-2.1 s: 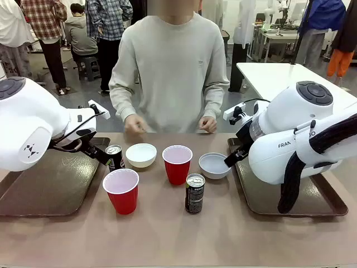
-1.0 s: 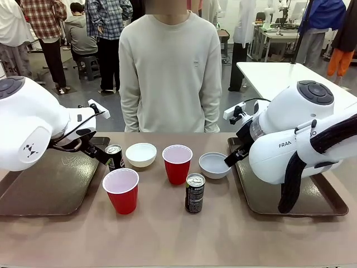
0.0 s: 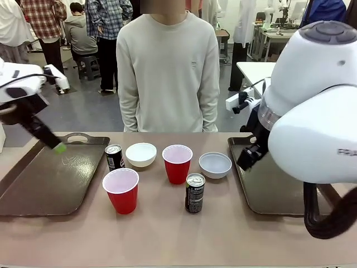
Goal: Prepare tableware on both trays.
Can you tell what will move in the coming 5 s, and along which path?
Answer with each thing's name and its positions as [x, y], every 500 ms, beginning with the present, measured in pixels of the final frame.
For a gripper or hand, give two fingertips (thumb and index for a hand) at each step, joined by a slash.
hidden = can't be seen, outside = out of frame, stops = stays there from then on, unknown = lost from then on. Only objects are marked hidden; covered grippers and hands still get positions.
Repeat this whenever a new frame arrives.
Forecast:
red plastic cup: [121, 191] [121, 191] [121, 191] [121, 191] [121, 191] [121, 191] [121, 191] [133, 165] [158, 103] [161, 65] [122, 103]
hand on the left: outside outside outside outside [143, 128]/[140, 134] [147, 121]/[138, 129] [145, 162]/[100, 168] [141, 156]/[112, 165] [145, 88]/[149, 111] [147, 56]/[172, 64] [117, 90]/[112, 102]
robot's left gripper: [65, 149]/[48, 133] [54, 156]/[39, 141] [40, 134]/[36, 138] [10, 133]/[4, 145] [4, 133]/outside stops
robot's right gripper: [267, 150]/[244, 167] [273, 157]/[247, 173] [287, 133]/[274, 128] [316, 158]/[308, 143] [328, 164]/[318, 149] [327, 165]/[317, 150] [327, 162]/[316, 147] [315, 136]/[291, 125] [289, 121]/[258, 119] [283, 123]/[253, 122] [255, 144]/[229, 143]

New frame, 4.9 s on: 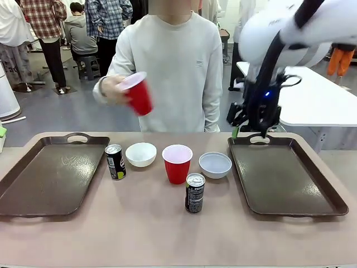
red plastic cup: [136, 93] [66, 144] [52, 155] stops
red plastic cup: [177, 164] [177, 164] [177, 164] [177, 164] [177, 164] [177, 164] [177, 159] [177, 154] [221, 137] [253, 146] [266, 150]
grey-blue bowl: [215, 165] [215, 165] [215, 165] [215, 165] [214, 165] [220, 159] [233, 152] [247, 146] [275, 142] [285, 165] [286, 173]
hand on the left: [127, 78]/[128, 93] [77, 138]/[45, 137] [71, 122]/[53, 118] outside outside outside outside outside outside outside outside
hand on the right: outside outside outside outside outside [181, 120]/[182, 125] [176, 130]/[184, 136] [170, 142]/[187, 151] [211, 131]/[233, 140] [239, 142]/[263, 145] outside
robot's right gripper: [262, 138]/[235, 137] [244, 156]/[220, 156] [235, 163]/[220, 163] [230, 167]/[225, 167] [228, 165]/[227, 165] [234, 161]/[233, 161] [255, 142]/[254, 142] [260, 143]/[259, 143] [291, 141]/[290, 141] [300, 170]/[299, 170] [306, 172]/[305, 172]

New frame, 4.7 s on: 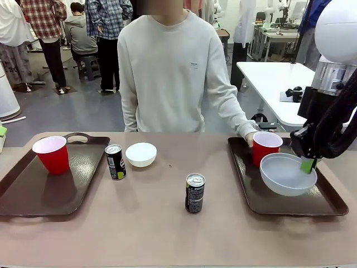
grey-blue bowl: [288, 174] [285, 171] [282, 169] [277, 179] [277, 184] stops
black soda can: [195, 193] [195, 193] [195, 193] [195, 193] [195, 193] [195, 193] [195, 193] [195, 193] [191, 190] [188, 187] [165, 108]
hand on the left: outside outside outside outside outside outside outside [162, 114]/[163, 123] [177, 143]/[171, 154] [192, 171]/[180, 186] [159, 101]/[173, 111]
robot's left gripper: [4, 134]/outside [4, 134]/outside [4, 134]/outside [4, 134]/outside [4, 134]/outside [4, 134]/outside [4, 134]/outside [4, 134]/outside [4, 134]/outside [4, 134]/outside [29, 105]/[10, 114]
robot's right gripper: [306, 172]/[305, 172] [305, 169]/[304, 169] [299, 169]/[298, 169] [293, 180]/[292, 180] [299, 181]/[285, 180] [312, 159]/[283, 157] [300, 136]/[284, 121] [300, 159]/[295, 134] [310, 159]/[304, 133] [306, 161]/[300, 136] [306, 161]/[300, 136]

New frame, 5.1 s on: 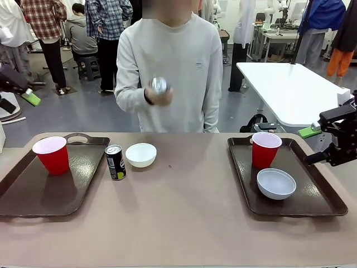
black soda can: [160, 88] [162, 66] [139, 84] [95, 124] [77, 142] stops
black soda can: [115, 162] [115, 162] [115, 162] [115, 162] [115, 162] [115, 162] [115, 162] [115, 162] [115, 162] [115, 162] [120, 153]
hand on the left: [150, 83]/[171, 91] [153, 61]/[174, 68] [140, 74]/[141, 83] [103, 116]/[86, 119] [78, 126]/[66, 126] outside outside outside outside outside outside
hand on the right: outside outside outside outside outside outside outside outside [156, 115]/[156, 123] [120, 136]/[117, 148] [123, 138]/[111, 151]
robot's left gripper: [37, 104]/[15, 111] [69, 124]/[42, 120] [81, 135]/[56, 127] [24, 169]/[9, 163] [2, 174]/outside [7, 169]/outside [12, 161]/outside [65, 135]/[36, 127] [71, 133]/[43, 125] [82, 138]/[56, 129] [92, 144]/[70, 134]

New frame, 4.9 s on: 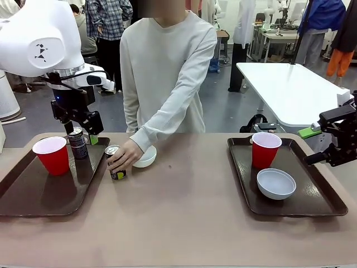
black soda can: [115, 162] [139, 114] [162, 65] [211, 72] [276, 117] [287, 133] [284, 140] stops
white bowl: [141, 155] [141, 155] [141, 155] [141, 155] [141, 155] [141, 155] [141, 155] [141, 155] [141, 155] [134, 152] [126, 148]
hand on the right: [118, 147]/[107, 161] [144, 102]/[128, 111] [170, 58]/[150, 61] [207, 60]/[212, 63] [270, 104]/[288, 103] [269, 122]/[285, 120] [252, 132]/[262, 131] outside outside outside outside
robot's left gripper: [93, 143]/[71, 133] [66, 154]/[43, 144] [68, 158]/[46, 147] [96, 144]/[73, 136] [129, 141]/[104, 138] [141, 151]/[117, 148] [143, 157]/[121, 154] [137, 157]/[127, 155] [133, 156]/[130, 155] [132, 154]/[130, 154] [124, 150]/[123, 150]

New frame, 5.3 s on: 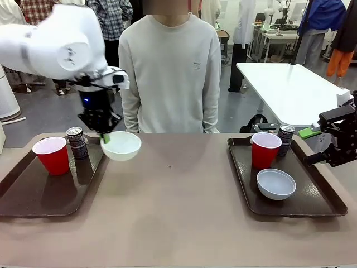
white bowl: [121, 146] [78, 156] [61, 160] [61, 169] [58, 183] [56, 187] stops
robot's left gripper: [107, 142]/[106, 142] [67, 150]/[66, 150] [47, 157]/[46, 156] [49, 165]/[48, 165] [48, 184]/[42, 183] [49, 182]/[40, 180] [47, 175]/[28, 169] [45, 173]/[22, 167] [46, 173]/[25, 167] [58, 144]/[52, 151] [4, 128]/[26, 150]

